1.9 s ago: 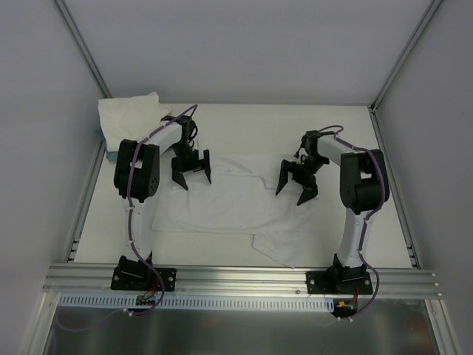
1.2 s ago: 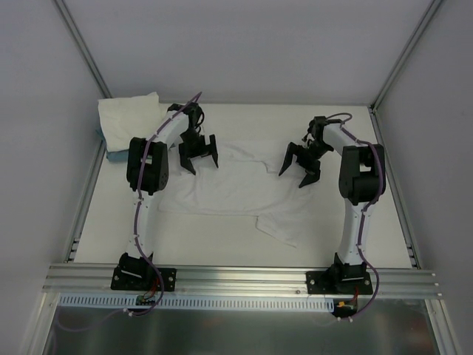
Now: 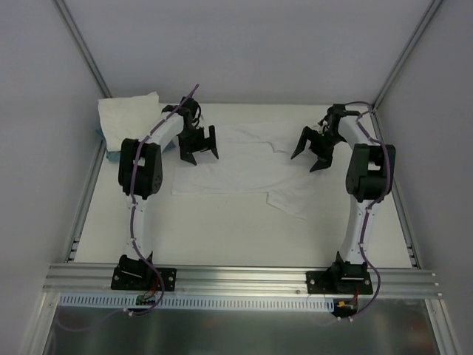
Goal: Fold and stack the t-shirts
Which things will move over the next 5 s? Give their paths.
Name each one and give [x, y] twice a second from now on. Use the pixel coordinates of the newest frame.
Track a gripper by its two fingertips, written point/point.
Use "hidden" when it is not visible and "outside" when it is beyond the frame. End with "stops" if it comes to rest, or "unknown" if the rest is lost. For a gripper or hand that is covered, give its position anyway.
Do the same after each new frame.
white t-shirt: [250, 161] [251, 161] [251, 160] [251, 160] [251, 160] [251, 159] [251, 159] [251, 158] [250, 152] [250, 149] [249, 148]
robot's left gripper: [197, 164]/[218, 158] [182, 177]/[205, 172] [183, 188]/[205, 181] [182, 182]/[205, 177] [169, 181]/[194, 176] [167, 194]/[189, 185] [175, 192]/[193, 181] [185, 183]/[185, 182] [180, 162]/[180, 162] [180, 161]/[181, 160] [182, 155]/[182, 154]
robot's right gripper: [292, 158]/[310, 170] [297, 191]/[317, 203] [296, 211]/[314, 222] [298, 212]/[303, 216] [302, 204]/[302, 204] [304, 202]/[304, 202] [306, 198]/[306, 198] [306, 196]/[306, 196] [310, 168]/[310, 168] [307, 151]/[307, 151] [304, 140]/[304, 140]

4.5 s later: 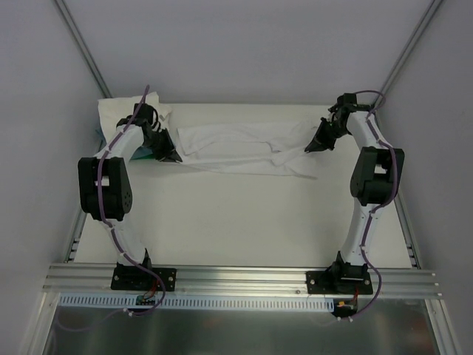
robot's left gripper: [180, 161]/[181, 160] [182, 155]/[182, 154] [183, 154]/[183, 154] [183, 150]/[184, 150] [184, 146]/[184, 146] [171, 152]/[187, 141] [165, 149]/[184, 137] [156, 132]/[178, 121] [156, 130]/[178, 120] [156, 130]/[178, 120] [159, 137]/[181, 127]
robot's right gripper: [307, 151]/[307, 151] [304, 140]/[304, 140] [302, 137]/[302, 137] [294, 127]/[308, 141] [295, 128]/[310, 142] [296, 129]/[312, 142] [289, 132]/[305, 144] [256, 138]/[273, 149] [260, 140]/[274, 150] [263, 148]/[274, 156] [271, 149]/[271, 149]

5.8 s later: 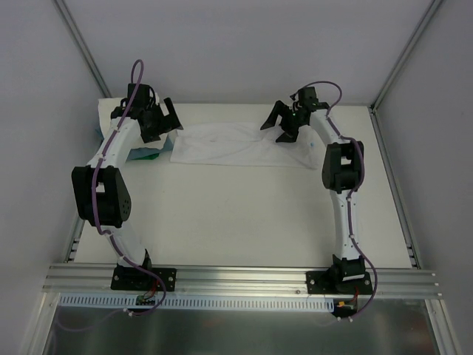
white t-shirt: [246, 144] [246, 144] [246, 144] [246, 144] [246, 144] [247, 142] [247, 144] [242, 154] [233, 165] [228, 172] [227, 172]
robot's left gripper: [161, 138]/[182, 128] [168, 138]/[189, 129] [183, 134]/[202, 130] [185, 143]/[203, 144] [183, 150]/[202, 151] [180, 155]/[200, 155] [190, 166]/[210, 168] [200, 199]/[221, 198] [234, 218]/[255, 218] [249, 187]/[270, 190] [194, 153]/[217, 157]
robot's right gripper: [262, 130]/[277, 141] [280, 125]/[295, 137] [278, 124]/[295, 135] [276, 143]/[293, 154] [279, 151]/[297, 162] [282, 145]/[298, 157] [282, 139]/[298, 151] [279, 129]/[292, 143] [257, 121]/[265, 137] [273, 122]/[283, 137] [281, 122]/[293, 136]

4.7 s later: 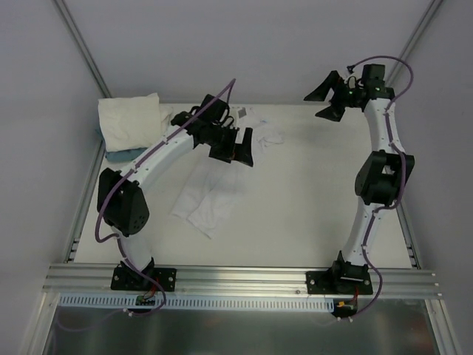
robot's left gripper: [231, 161]/[252, 164] [191, 169]/[212, 172] [188, 197]/[209, 199] [187, 204]/[208, 205] [197, 215]/[217, 213] [223, 220]/[243, 220] [224, 183]/[243, 187] [193, 205]/[214, 205] [194, 207]/[215, 205] [180, 186]/[203, 188] [179, 191]/[202, 193]
robot's right gripper: [304, 101]/[315, 115] [244, 153]/[259, 165] [243, 142]/[256, 154] [243, 139]/[255, 152] [242, 130]/[253, 145] [240, 119]/[247, 135] [260, 110]/[271, 125] [262, 175]/[277, 186] [230, 171]/[250, 175] [236, 183]/[259, 178] [227, 185]/[250, 182]

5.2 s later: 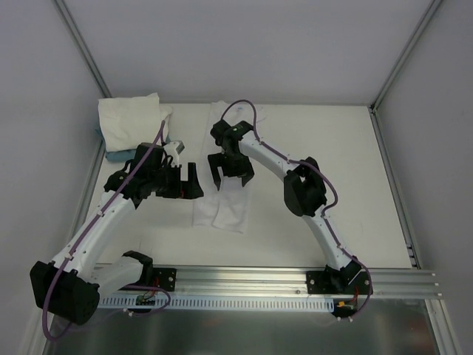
white t-shirt: [228, 166] [228, 166] [229, 168] [236, 178] [241, 185] stops
robot's left gripper: [180, 192]/[202, 193] [180, 194]/[202, 195] [180, 194]/[203, 195] [182, 193]/[204, 195] [189, 196]/[210, 198] [200, 223]/[215, 221] [206, 227]/[220, 221] [210, 218]/[222, 213] [215, 219]/[225, 214] [208, 234]/[221, 226] [204, 237]/[219, 230]
robot's right gripper: [220, 189]/[243, 185] [214, 194]/[237, 190] [214, 206]/[237, 200] [231, 224]/[254, 215] [231, 203]/[256, 194] [281, 233]/[306, 230] [274, 220]/[297, 221] [300, 210]/[316, 224] [287, 212]/[297, 227] [281, 226]/[293, 240] [259, 225]/[273, 236]

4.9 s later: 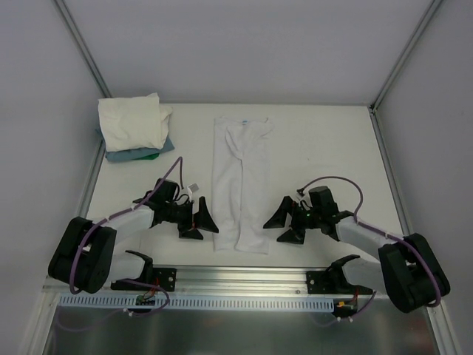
white t-shirt: [241, 185] [241, 185] [241, 185] [242, 185] [242, 183] [243, 181] [244, 173] [243, 164] stops
robot's left gripper: [203, 237]/[218, 230] [209, 240]/[222, 231] [219, 243]/[231, 235] [223, 242]/[224, 242] [226, 232]/[226, 232] [225, 232]/[225, 232] [231, 211]/[231, 210] [225, 195]/[225, 195] [225, 175]/[230, 172] [204, 166]/[217, 155] [208, 186]/[222, 176]
robot's right gripper: [264, 226]/[277, 239] [257, 225]/[271, 237] [253, 230]/[267, 240] [263, 241]/[263, 241] [265, 238]/[265, 238] [267, 238]/[267, 238] [265, 212]/[265, 212] [265, 195]/[265, 195] [257, 165]/[261, 169] [269, 147]/[283, 161] [268, 174]/[284, 186]

